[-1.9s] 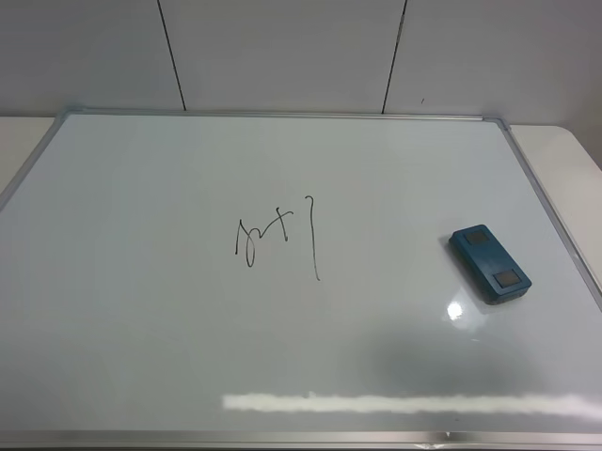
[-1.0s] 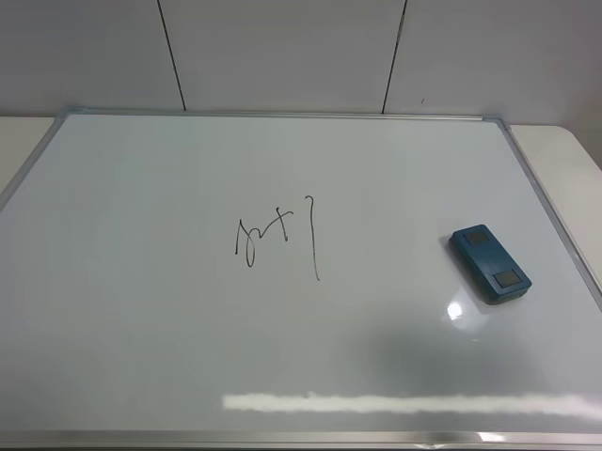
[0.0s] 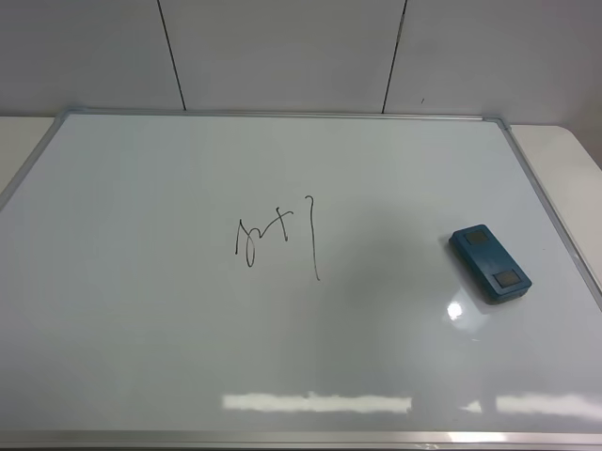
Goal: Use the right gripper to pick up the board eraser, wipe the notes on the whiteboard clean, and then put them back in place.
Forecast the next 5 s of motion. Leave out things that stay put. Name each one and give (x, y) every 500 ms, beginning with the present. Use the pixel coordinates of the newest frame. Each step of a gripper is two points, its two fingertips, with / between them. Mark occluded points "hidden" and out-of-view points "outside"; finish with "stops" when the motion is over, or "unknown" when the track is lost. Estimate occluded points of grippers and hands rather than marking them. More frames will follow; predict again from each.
black robot gripper: outside outside outside (496, 214)/(583, 207) (480, 247)/(563, 245) (469, 270)/(547, 268) (467, 275)/(542, 268) (465, 279)/(536, 268) (463, 279)/(532, 264) (465, 280)/(530, 262) (476, 279)/(527, 265)

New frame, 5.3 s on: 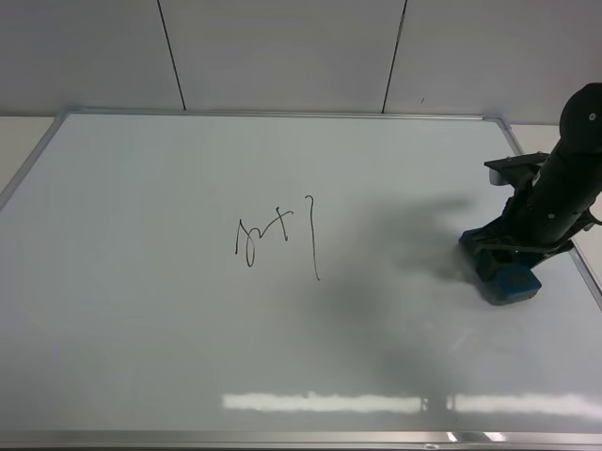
blue board eraser: (499, 265) (431, 223) (362, 180) (316, 176) (301, 190) (312, 193) (324, 196) (288, 216) (243, 242) (223, 269) (244, 245)
black robot gripper: (483, 278)/(525, 266) (415, 237)/(454, 222) (347, 195)/(384, 178) (301, 192)/(336, 174) (287, 206)/(321, 190) (298, 208)/(332, 194) (309, 209)/(343, 198) (274, 231)/(306, 215) (230, 259)/(259, 237) (211, 292)/(240, 260) (232, 265)/(261, 239)

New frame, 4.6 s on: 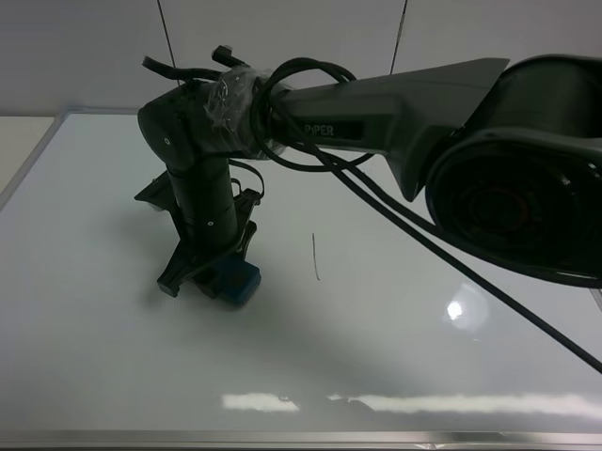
blue board eraser: (221, 272) (248, 241) (274, 211) (276, 201) (246, 216) (216, 231) (199, 242) (206, 250) (235, 259) (286, 249) (339, 237)
black robot gripper: (210, 295)/(238, 262) (235, 261)/(264, 235) (260, 227)/(290, 209) (261, 216)/(292, 199) (233, 233)/(262, 213) (205, 251)/(232, 226) (188, 263)/(214, 235) (196, 272)/(223, 244) (224, 280)/(252, 253) (273, 268)/(303, 245) (324, 253)/(357, 233)

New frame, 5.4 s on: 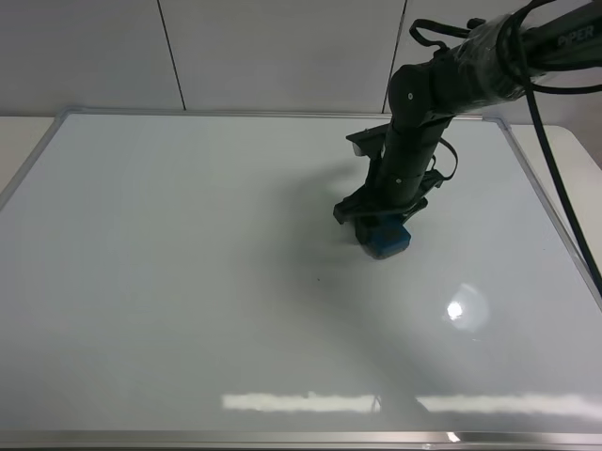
blue board eraser: (377, 227) (318, 259) (285, 289) (304, 271) (390, 202) (450, 195) (463, 203) (465, 210) (466, 217) (466, 223) (458, 223)
black robot gripper: (361, 242)/(396, 225) (311, 282)/(333, 251) (283, 315)/(299, 278) (295, 296)/(320, 263) (368, 221)/(411, 201) (426, 210)/(472, 205) (439, 217)/(486, 212) (435, 218)/(488, 215) (431, 220)/(491, 218) (428, 221)/(494, 220) (434, 222)/(507, 218)

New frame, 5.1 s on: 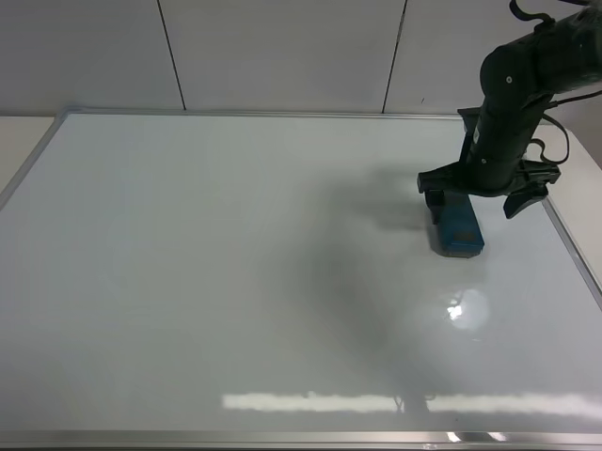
black robot gripper: (435, 223)/(509, 217) (469, 157)/(553, 143) outside outside outside outside outside outside outside outside outside

